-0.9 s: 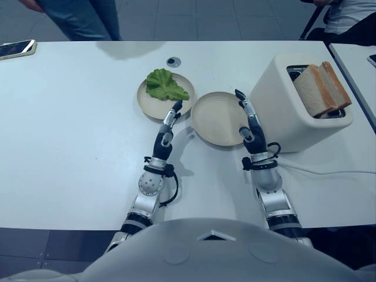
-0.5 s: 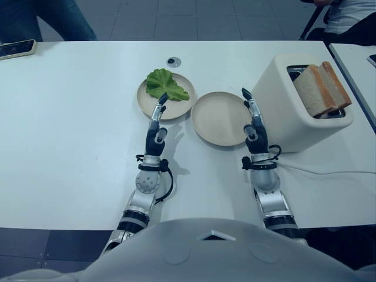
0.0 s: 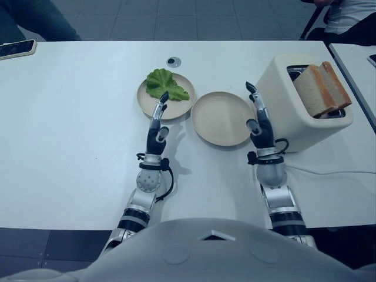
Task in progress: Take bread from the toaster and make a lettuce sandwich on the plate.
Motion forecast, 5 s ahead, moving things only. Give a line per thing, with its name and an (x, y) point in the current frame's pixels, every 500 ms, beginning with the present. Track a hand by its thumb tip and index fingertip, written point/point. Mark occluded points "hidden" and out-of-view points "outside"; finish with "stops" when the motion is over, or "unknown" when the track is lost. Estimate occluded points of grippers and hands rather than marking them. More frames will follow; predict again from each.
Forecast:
bread slice: (330, 88) (330, 88) (335, 85) (295, 86) (257, 95) (241, 107) (226, 119) (220, 124) (220, 124) (221, 124) (230, 129)
bread slice: (313, 92) (313, 92) (319, 93) stops
green lettuce leaf: (164, 86) (164, 86) (164, 86) (164, 86) (164, 86) (164, 86) (163, 85) (172, 92) (186, 103) (201, 114) (211, 120)
round beige plate: (223, 119) (223, 119) (223, 119) (223, 119) (222, 120) (222, 122) (221, 124) (221, 125) (222, 125) (222, 125) (228, 129)
left robot hand: (164, 130)/(167, 92) (168, 133)/(172, 93) (169, 133)/(173, 93) (169, 134)/(173, 94) (172, 129)/(172, 93) (176, 121)/(171, 90) (181, 113)/(171, 88) (190, 114)/(180, 92) (200, 121)/(196, 102) (210, 129)/(213, 112) (222, 136)/(226, 120)
right robot hand: (249, 123)/(247, 82) outside (340, 96)/(356, 85) (305, 88)/(324, 79) (271, 91)/(289, 77) (252, 105)/(266, 82) (234, 119)/(244, 86) (234, 121)/(247, 80) (247, 115)/(267, 67) (260, 109)/(287, 53) (268, 104)/(298, 48)

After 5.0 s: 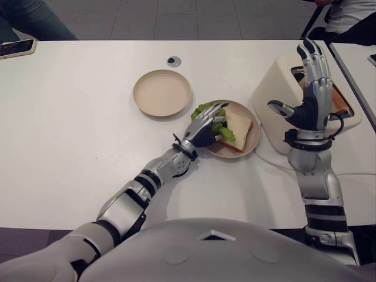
bread slice: (230, 129) (231, 129) (226, 127) (220, 125) (219, 125) (223, 120) (230, 120) (236, 128) (228, 107) (224, 95) (224, 95)
bread slice: (321, 93) (321, 93) (329, 73) (337, 54) (241, 102) (225, 111) (230, 112) (232, 121) (224, 101) (221, 90) (221, 89)
green lettuce leaf: (211, 120) (232, 132) (225, 128) (217, 125) (218, 126) (222, 122) (225, 123) (234, 132) (228, 110) (225, 98) (225, 98)
round beige plate: (228, 129) (230, 130) (225, 128) (220, 126) (219, 125) (224, 119) (229, 118) (234, 127) (227, 106) (224, 94) (224, 93)
left robot hand: (222, 136)/(226, 120) (243, 149)/(248, 133) (226, 141)/(226, 106) (210, 132)/(204, 79) (183, 136)/(170, 74) (214, 141)/(214, 103) (227, 139)/(228, 113) (212, 174)/(215, 166) (209, 142)/(211, 136) (185, 125)/(191, 99) (160, 129)/(171, 83)
right robot hand: (268, 104)/(298, 48) (288, 103)/(327, 51) (316, 84)/(346, 51) (344, 65)/(365, 52) (253, 100)/(263, 92) (233, 105)/(241, 98) (250, 102)/(251, 73) (246, 169)/(243, 158) (223, 151)/(221, 144) (233, 130)/(230, 103) (254, 127)/(249, 82)

